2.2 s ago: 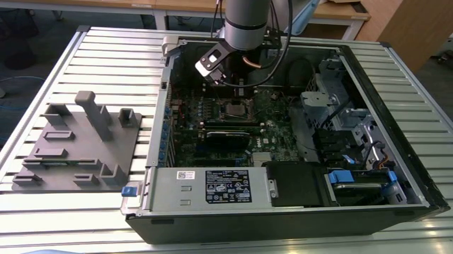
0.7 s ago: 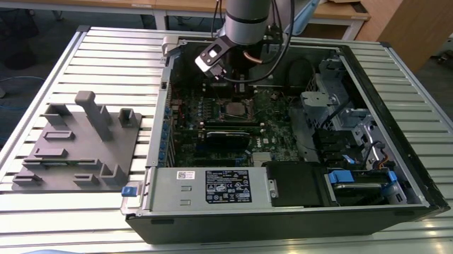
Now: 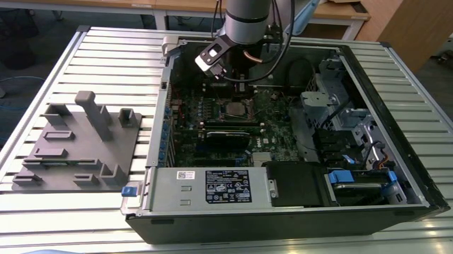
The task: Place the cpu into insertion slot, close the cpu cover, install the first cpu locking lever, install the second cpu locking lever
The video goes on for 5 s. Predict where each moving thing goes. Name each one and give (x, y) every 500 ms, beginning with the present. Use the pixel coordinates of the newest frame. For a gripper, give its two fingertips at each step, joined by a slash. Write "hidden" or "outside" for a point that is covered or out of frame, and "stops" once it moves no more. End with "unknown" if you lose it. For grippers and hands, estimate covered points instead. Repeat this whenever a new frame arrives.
gripper: (237, 101)/(237, 101) (237, 101)/(237, 101) (237, 100)/(237, 100) (238, 98)/(238, 98) (238, 97)/(238, 97) (238, 96)/(238, 96) (238, 95)/(238, 95) stops

